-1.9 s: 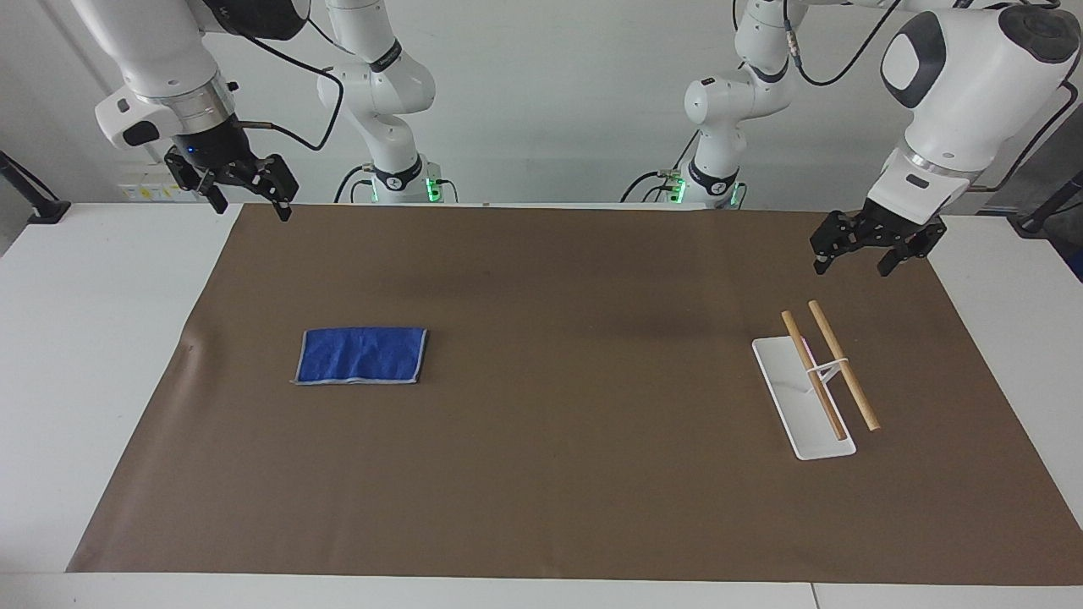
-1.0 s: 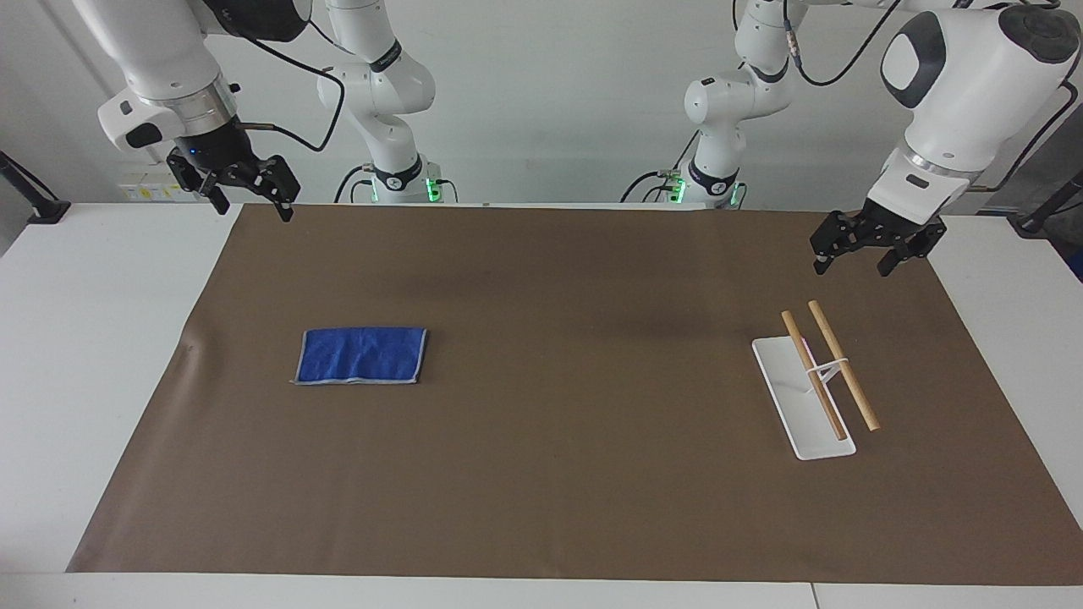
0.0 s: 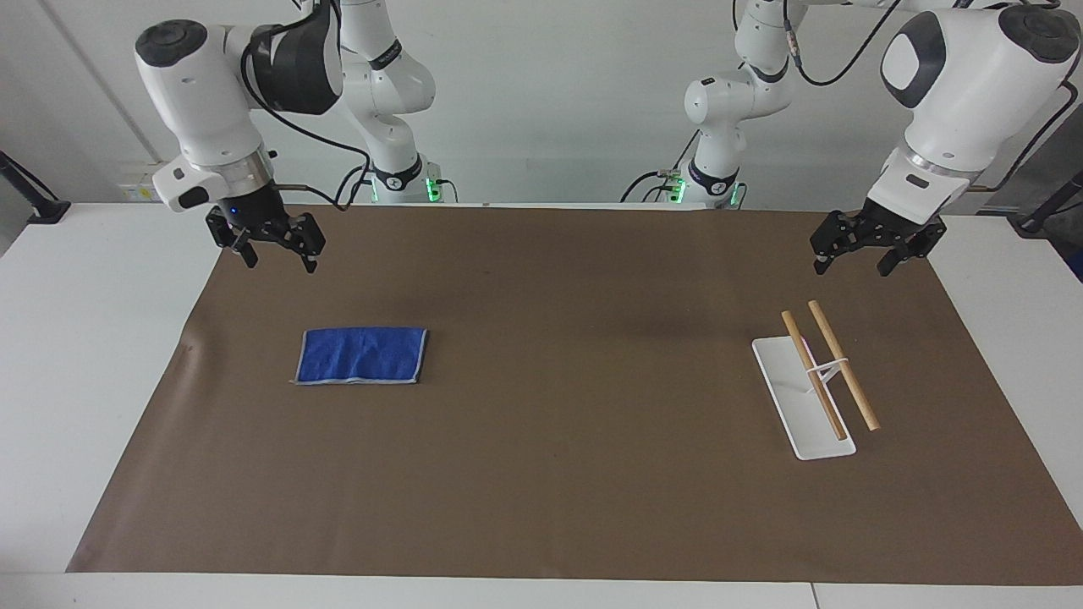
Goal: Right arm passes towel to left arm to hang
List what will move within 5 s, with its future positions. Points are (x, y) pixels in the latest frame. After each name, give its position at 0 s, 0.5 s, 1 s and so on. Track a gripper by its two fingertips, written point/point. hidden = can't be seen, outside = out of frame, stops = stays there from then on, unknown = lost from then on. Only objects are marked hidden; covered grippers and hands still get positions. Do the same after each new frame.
blue towel: (360, 355) (360, 355) (360, 355) (360, 355) (361, 360) (367, 364) (399, 360) (448, 347) (518, 329) (562, 317) (587, 311)
robot's left gripper: (822, 269)/(881, 271) (822, 269)/(881, 271) (822, 269)/(881, 271) (822, 269)/(881, 271) (822, 269)/(881, 271) (822, 269)/(881, 271) (822, 269)/(881, 271) (822, 269)/(881, 271) (808, 267)/(868, 270) (754, 263)/(808, 257) (766, 317)/(789, 296)
robot's right gripper: (261, 273)/(315, 277) (303, 328)/(351, 330) (325, 351)/(371, 349) (328, 354)/(373, 350) (344, 356)/(361, 355) (352, 354)/(359, 354) (384, 340)/(392, 339) (435, 331)/(440, 330) (512, 311)/(515, 312) (568, 302)/(567, 305) (586, 294)/(585, 297)

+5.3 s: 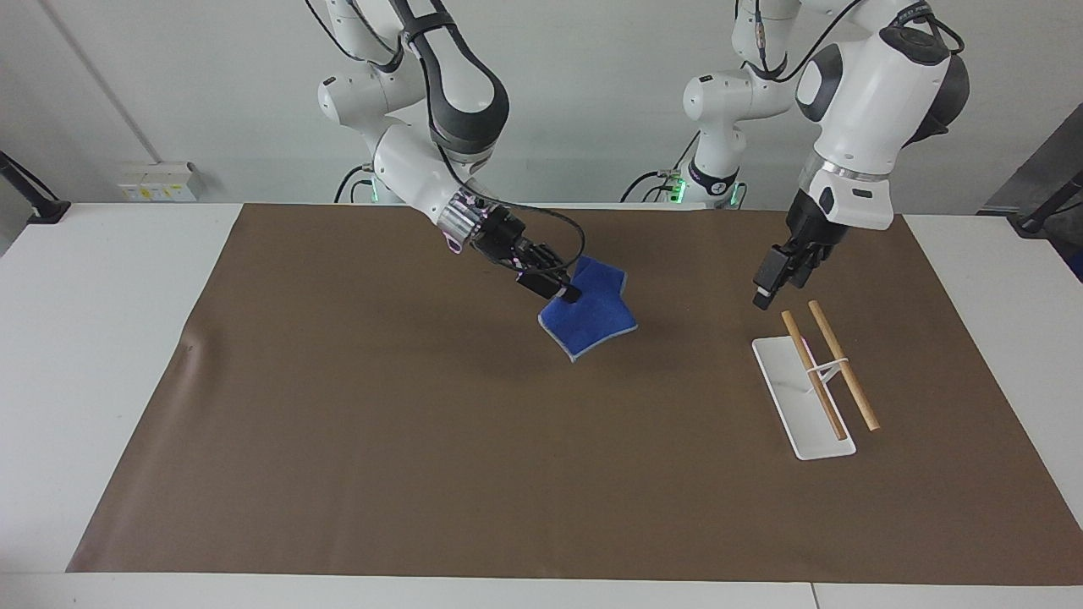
blue towel: (589, 310) (611, 296) (613, 294) (618, 293) (618, 297) (658, 324) (759, 372) (809, 366) (841, 373) (850, 379) (845, 384)
robot's left gripper: (760, 336)/(766, 313) (708, 348)/(706, 325) (653, 331)/(652, 309) (651, 333)/(651, 320) (650, 329)/(650, 328) (690, 343)/(690, 343) (784, 363)/(784, 362) (889, 365)/(889, 365) (935, 366)/(935, 366) (926, 393)/(926, 392) (918, 394)/(918, 393)
robot's right gripper: (594, 289)/(594, 293) (599, 286)/(598, 290) (609, 281)/(609, 284) (609, 283)/(608, 286) (609, 283)/(608, 286) (596, 290)/(595, 297) (534, 321)/(551, 319) (473, 356)/(509, 346) (413, 378)/(461, 362) (329, 367)/(382, 356) (286, 309)/(343, 311)

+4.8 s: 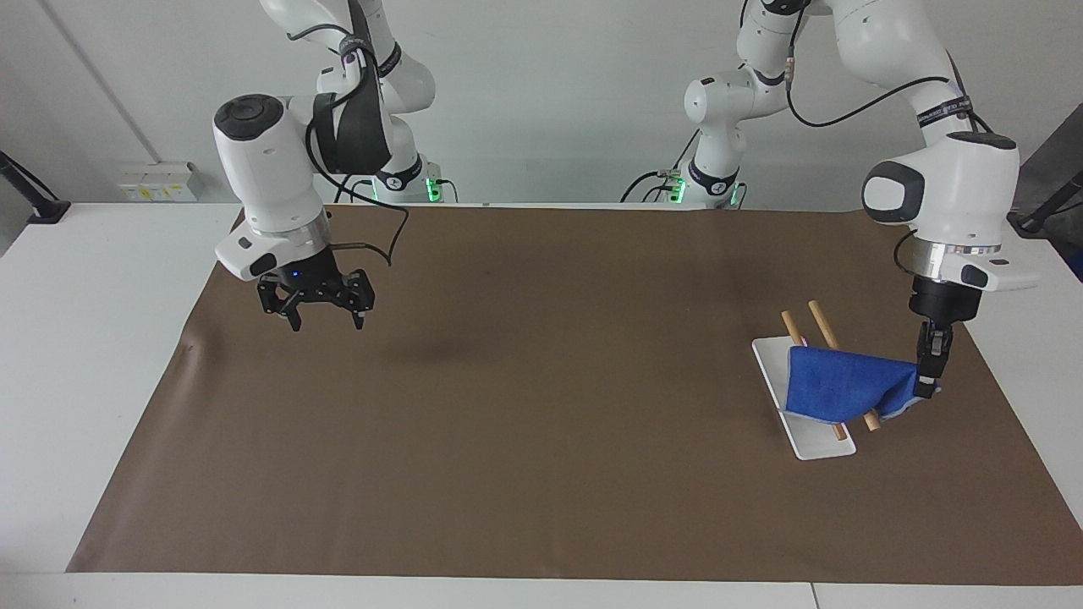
blue towel: (848, 384) (840, 383) (832, 376) (830, 376) (827, 378) stops
robot's left gripper: (926, 396)/(926, 396) (903, 382)/(903, 381) (887, 358)/(887, 357) (889, 363)/(890, 362) (874, 363)/(875, 363) (870, 369)/(887, 351) (892, 370)/(910, 351) (892, 352)/(914, 332) (838, 282)/(875, 268) (856, 242)/(913, 233) (866, 240)/(927, 233)
robot's right gripper: (301, 331)/(358, 328) (268, 273)/(323, 280) (253, 244)/(309, 252) (220, 211)/(278, 221) (215, 212)/(272, 222) (222, 213)/(279, 223) (229, 211)/(285, 220) stops

